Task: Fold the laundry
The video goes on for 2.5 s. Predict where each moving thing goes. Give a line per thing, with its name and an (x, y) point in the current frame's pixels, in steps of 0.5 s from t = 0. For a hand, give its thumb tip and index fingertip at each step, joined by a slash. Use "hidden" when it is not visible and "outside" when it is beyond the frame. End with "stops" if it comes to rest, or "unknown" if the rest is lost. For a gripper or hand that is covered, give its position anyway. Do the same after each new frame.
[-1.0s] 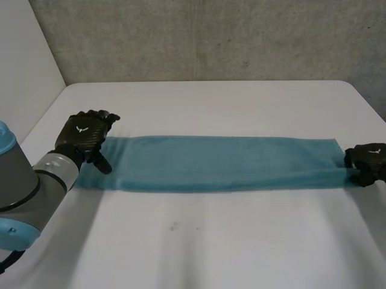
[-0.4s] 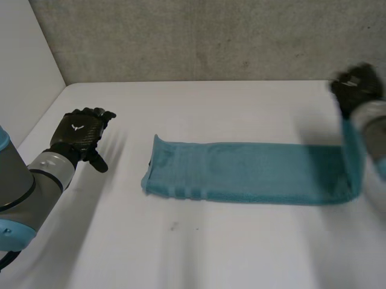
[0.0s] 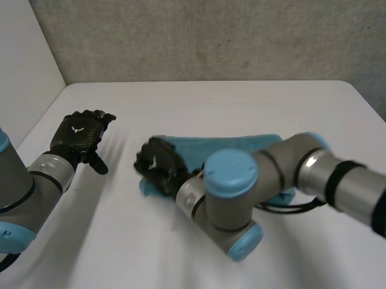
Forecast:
teal towel: (217, 169) (216, 170) (221, 170) (190, 168) stops
left robot hand: (105, 172)/(115, 117) (162, 155)/(179, 97) (160, 180)/(168, 130) (132, 169)/(143, 110) (151, 145)/(161, 86) (165, 185)/(172, 136)
right robot hand: (150, 178)/(138, 167) (249, 173)/(234, 124) (290, 184)/(289, 162) (175, 163)/(162, 137) (201, 162)/(189, 110) (212, 183)/(208, 141)

